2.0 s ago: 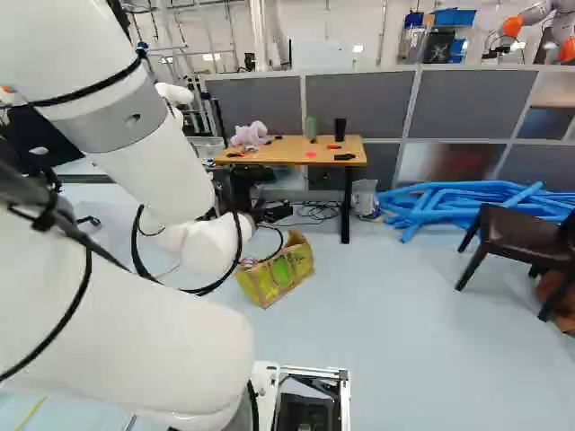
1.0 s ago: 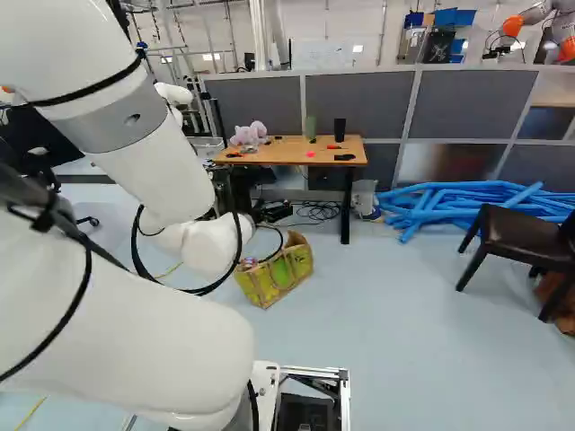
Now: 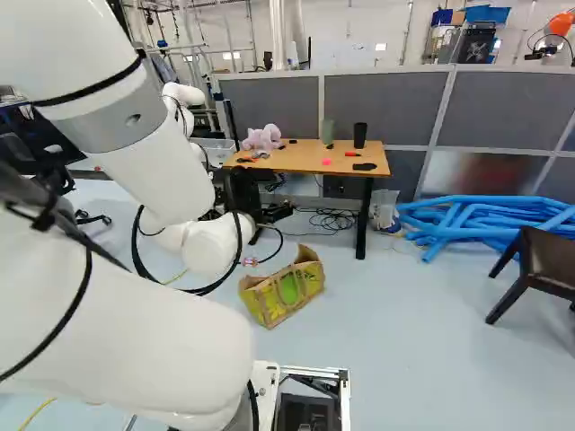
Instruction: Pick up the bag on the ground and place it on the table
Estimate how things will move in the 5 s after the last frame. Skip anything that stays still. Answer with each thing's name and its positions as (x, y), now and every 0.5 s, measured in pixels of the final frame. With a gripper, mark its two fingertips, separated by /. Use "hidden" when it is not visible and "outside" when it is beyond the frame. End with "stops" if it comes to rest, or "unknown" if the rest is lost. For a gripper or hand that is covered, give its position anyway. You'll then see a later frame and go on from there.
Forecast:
yellow-green tote bag: (282, 289) (284, 303) (285, 317) (288, 326) stops
right gripper: (292, 211)/(252, 205) (292, 211)/(252, 205) (292, 211)/(252, 205) (292, 211)/(252, 205) (294, 214)/(253, 208) (297, 223)/(255, 215) (297, 238)/(258, 227) (297, 253)/(260, 239) (299, 266)/(264, 250) (299, 274)/(267, 257) (297, 284)/(271, 261)
left gripper: (95, 177)/(124, 181) (79, 184)/(111, 187) (62, 190)/(99, 194) (51, 197)/(89, 201) (46, 201)/(84, 205) stops

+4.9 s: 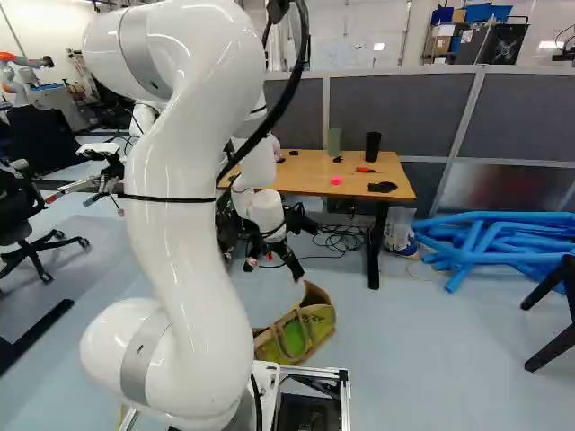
right gripper: (297, 282)/(270, 260) (295, 292)/(275, 264) (296, 298)/(277, 268) (297, 305)/(279, 277) (297, 310)/(279, 283) (297, 314)/(280, 288) (298, 319)/(280, 292) (299, 323)/(281, 297) (299, 326)/(282, 302) (298, 329)/(284, 307) (296, 329)/(285, 312)

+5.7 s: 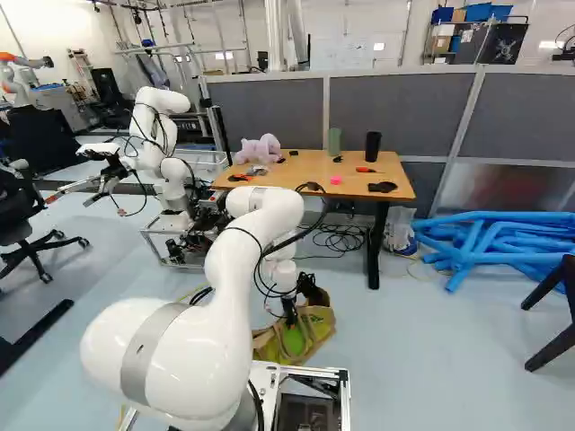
yellow-green tote bag: (290, 331) (290, 331) (290, 327) (290, 322) (290, 321) (289, 320) (288, 316) (288, 312) (287, 307) (285, 300) (284, 292)
right gripper: (292, 329)/(287, 321) (290, 327)/(288, 324) (289, 324)/(287, 321) (289, 320)/(287, 317) (289, 315)/(287, 312) (290, 310)/(287, 308) (290, 305)/(287, 303) (289, 300)/(287, 298) (289, 294)/(286, 292) (288, 287)/(285, 285) (286, 278)/(284, 277)

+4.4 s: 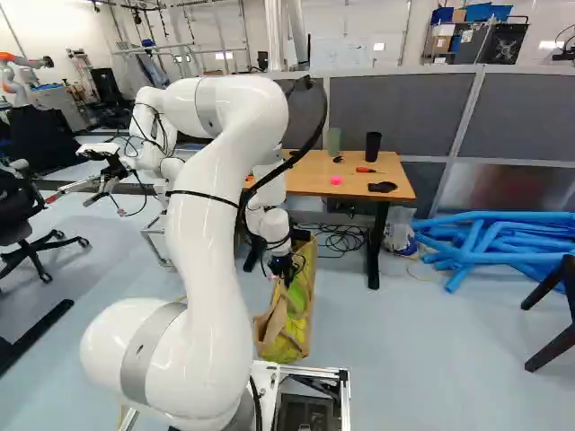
yellow-green tote bag: (286, 302) (284, 294) (282, 284) (280, 275) (279, 266) (276, 257) (272, 252) (268, 247) (263, 242) (258, 236) (252, 228)
right gripper: (288, 288)/(286, 286) (287, 280)/(284, 278) (285, 271)/(282, 269) (283, 262)/(280, 260) (281, 252)/(279, 251) (279, 242)/(277, 241) (276, 236)/(273, 235) (272, 230)/(270, 228) (269, 224)/(266, 223) (264, 218)/(262, 217) (261, 210)/(258, 208)

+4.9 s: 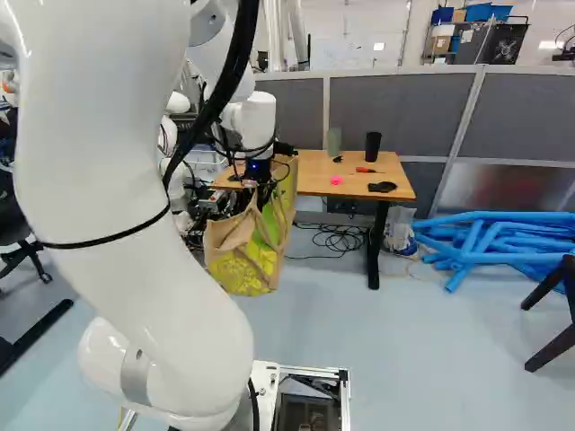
yellow-green tote bag: (253, 230) (249, 221) (246, 212) (244, 200) (242, 189) (241, 179) (241, 171) (240, 163) stops
right gripper: (261, 212)/(259, 210) (259, 203)/(256, 201) (257, 193)/(254, 191) (256, 182)/(253, 180) (255, 171)/(253, 170) (255, 163)/(252, 161) (255, 156)/(252, 155) (254, 150)/(252, 148) stops
left gripper: (46, 201)/(84, 205) (46, 201)/(84, 205) (46, 201)/(84, 205) (46, 201)/(84, 205) (46, 201)/(84, 205) (46, 201)/(84, 205) (46, 201)/(84, 205) (46, 201)/(84, 205) (46, 201)/(84, 205) (38, 205)/(77, 208) (23, 211)/(64, 215)

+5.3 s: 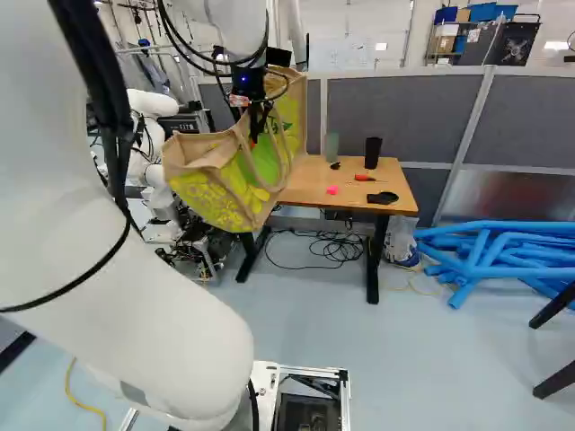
yellow-green tote bag: (240, 159) (239, 159) (239, 159) (238, 159) (238, 159) (239, 159) (241, 159) (245, 158) (252, 162) (259, 167) (264, 171)
right gripper: (254, 147)/(252, 145) (254, 147)/(252, 145) (254, 147)/(252, 145) (254, 147)/(252, 145) (254, 147)/(252, 145) (254, 147)/(252, 145) (257, 147)/(254, 145) (260, 147)/(257, 145) (266, 151)/(263, 149) (272, 156)/(269, 154) (276, 159)/(273, 157)

